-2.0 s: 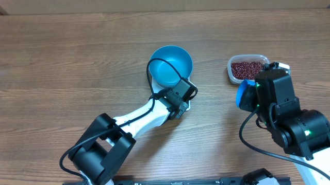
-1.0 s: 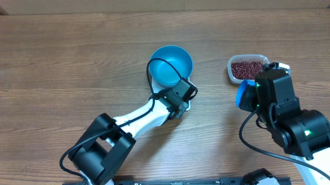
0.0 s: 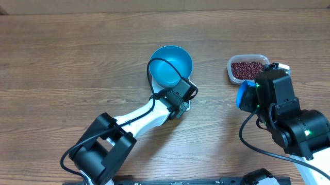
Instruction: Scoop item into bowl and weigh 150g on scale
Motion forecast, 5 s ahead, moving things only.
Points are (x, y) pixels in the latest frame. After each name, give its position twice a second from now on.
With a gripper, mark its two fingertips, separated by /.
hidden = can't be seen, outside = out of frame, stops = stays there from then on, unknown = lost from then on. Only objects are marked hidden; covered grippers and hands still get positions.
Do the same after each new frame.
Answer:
robot's left gripper: (175, 100)/(175, 100) (171, 102)/(171, 102) (162, 93)/(181, 110) (153, 94)/(175, 113) (151, 92)/(174, 111) (151, 92)/(174, 111) (149, 98)/(171, 117) (150, 103)/(171, 121) (148, 103)/(168, 120) (144, 106)/(165, 122) (144, 105)/(165, 120)
robot's right gripper: (253, 91)/(253, 91) (252, 90)/(252, 90) (252, 87)/(252, 87) (252, 87)/(252, 87) (252, 87)/(252, 87) (252, 87)/(252, 87) (252, 87)/(252, 87) (252, 87)/(252, 87) (249, 86)/(249, 86) stops

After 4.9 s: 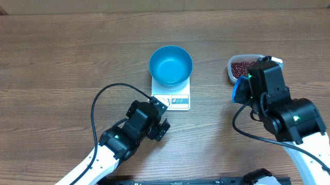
blue measuring scoop: (243, 90) (243, 90) (243, 90) (243, 90) (244, 88) (251, 79) (264, 67) (266, 63) (265, 64) (263, 67) (260, 69)
robot's left gripper: (144, 105)/(165, 121) (144, 104)/(165, 120) (147, 99)/(168, 115) stops
robot's right gripper: (248, 86)/(248, 86) (248, 86)/(248, 86) (248, 86)/(248, 86) (248, 86)/(248, 86) (248, 86)/(248, 86) (256, 74)/(256, 74) (264, 56)/(264, 56) (263, 52)/(263, 52) (261, 52)/(261, 52) (257, 56)/(257, 56) (254, 59)/(254, 59)

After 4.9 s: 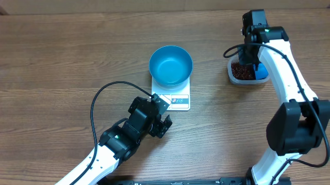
blue measuring scoop: (261, 69) (257, 69) (252, 70) (250, 70) stops
robot's right gripper: (254, 59)/(254, 59) (248, 61)/(248, 61) (243, 62)/(244, 62) (242, 64)/(242, 64) (245, 64)/(245, 64) (246, 65)/(246, 65) (244, 65)/(244, 65) (252, 66)/(252, 66) (253, 67)/(253, 67) (250, 69)/(250, 69) (250, 71)/(250, 71)

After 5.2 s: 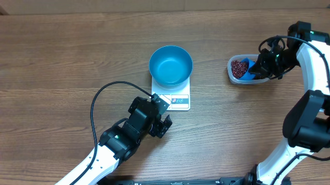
blue measuring scoop: (249, 69) (252, 69) (254, 69) (256, 68) (257, 66) (255, 62) (247, 55) (234, 45) (212, 42) (184, 50) (176, 58)
robot's right gripper: (250, 72)/(251, 72) (255, 72)/(255, 72) (254, 72)/(254, 72) (260, 71)/(260, 71) (267, 71)/(267, 71) (266, 67)/(266, 67) (262, 62)/(262, 62) (250, 53)/(250, 53) (222, 48)/(222, 48) (192, 55)/(192, 55) (181, 63)/(181, 63)

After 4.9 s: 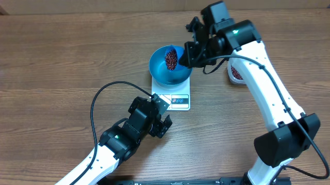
blue measuring scoop: (175, 58) (177, 58) (179, 58) (178, 59) (173, 63) (177, 65) stops

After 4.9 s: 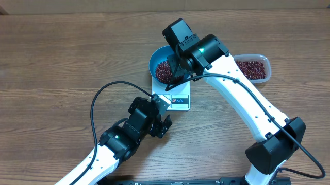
blue measuring scoop: (178, 65) hidden hidden hidden hidden hidden hidden (257, 67) (255, 67) (255, 69) (256, 71)
robot's right gripper: (183, 63)/(183, 63) (194, 58)/(194, 58) (224, 52)/(224, 52) (255, 58)/(255, 58) (250, 69)/(250, 69) (246, 73)/(246, 73) (252, 72)/(252, 72) (252, 67)/(252, 67) (251, 64)/(251, 64) (250, 69)/(250, 69) (251, 70)/(251, 70)

